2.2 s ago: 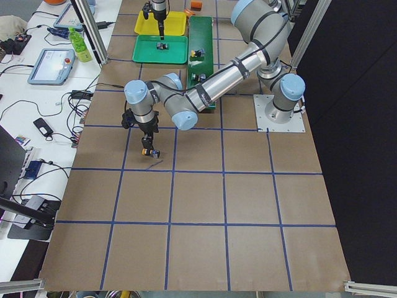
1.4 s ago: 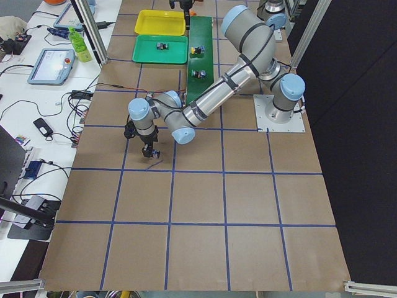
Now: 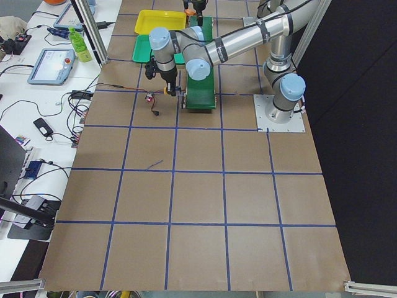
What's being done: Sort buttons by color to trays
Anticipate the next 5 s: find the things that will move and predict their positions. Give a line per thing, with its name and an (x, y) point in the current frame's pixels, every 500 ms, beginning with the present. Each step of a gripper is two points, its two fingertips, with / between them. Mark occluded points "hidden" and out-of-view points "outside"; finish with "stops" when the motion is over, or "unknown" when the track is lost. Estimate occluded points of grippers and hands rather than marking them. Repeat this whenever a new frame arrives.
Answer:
yellow push button: (172, 91) (192, 86) (196, 85) (198, 84) (198, 82) (198, 80) (198, 77) (198, 75) (198, 73) (198, 70) (198, 68)
yellow push button: hidden hidden hidden hidden hidden (198, 35) hidden hidden hidden hidden (158, 26)
green push button: hidden (198, 65) (198, 63) (198, 61) (198, 59) (198, 57) (198, 55) (198, 54) (198, 52) (198, 49) (198, 47)
robot's left gripper: (175, 95)/(175, 90) (196, 90)/(196, 85) (199, 89)/(199, 81) (197, 88)/(197, 76) (193, 78)/(194, 66) (192, 66)/(193, 54) (189, 63)/(190, 52) (189, 59)/(190, 47) stops
robot's right gripper: (199, 31)/(198, 23) (199, 32)/(198, 24) (200, 33)/(199, 24) (200, 33)/(199, 25) (200, 35)/(199, 27) (199, 38)/(198, 30) (197, 39)/(196, 34) (187, 32)/(187, 29) (168, 24)/(167, 21) (164, 25)/(163, 19) (172, 20)/(170, 12)

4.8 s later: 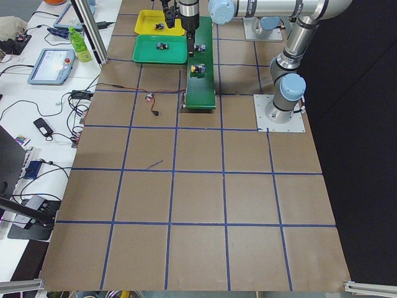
yellow push button: (198, 69) (198, 67) (198, 64) (198, 62) (198, 61) (198, 59) (198, 57) (198, 55) (198, 53) stops
green push button: (198, 48) (198, 46) (198, 44) (198, 43) (198, 41) (198, 39) (198, 38) (198, 36) (198, 34) stops
robot's right gripper: (167, 23)/(165, 15) (180, 20)/(178, 12) (192, 27)/(191, 19) (195, 30)/(193, 22) (196, 31)/(194, 23) (198, 31)/(197, 23) (198, 31)/(197, 23) (199, 31)/(198, 23) (199, 31)/(198, 24) (199, 32)/(198, 24) (201, 35)/(200, 28)

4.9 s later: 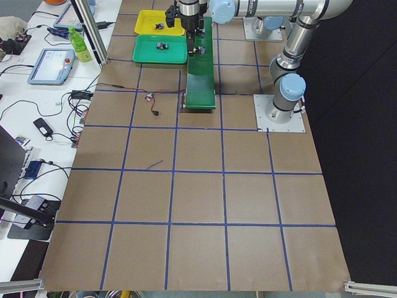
yellow push button: (198, 50) (198, 48) (198, 47) (198, 46) (198, 44) (198, 42) (198, 40) (198, 38) (198, 37) (198, 35) (198, 33)
green push button: (198, 32) hidden hidden (178, 27) (174, 32) (171, 38) (167, 43) stops
robot's right gripper: (201, 35)/(200, 27) (200, 34)/(199, 30) (188, 29)/(187, 26) (171, 37)/(171, 34) (169, 38)/(168, 30) (178, 27)/(177, 19) (193, 26)/(191, 18) (201, 29)/(199, 21) (201, 29)/(200, 22) (203, 34)/(201, 26) (203, 37)/(201, 31)

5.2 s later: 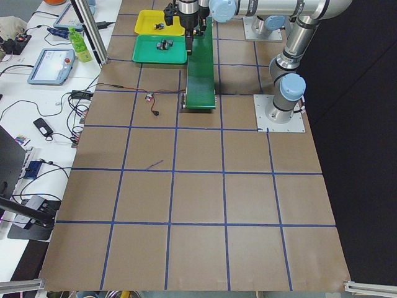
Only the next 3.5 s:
yellow push button: (198, 32) hidden hidden hidden hidden (168, 30) stops
robot's right gripper: (202, 36)/(201, 32) (192, 27)/(191, 24) (175, 21)/(175, 18) (170, 24)/(170, 18) (175, 8)/(175, 1) outside outside outside

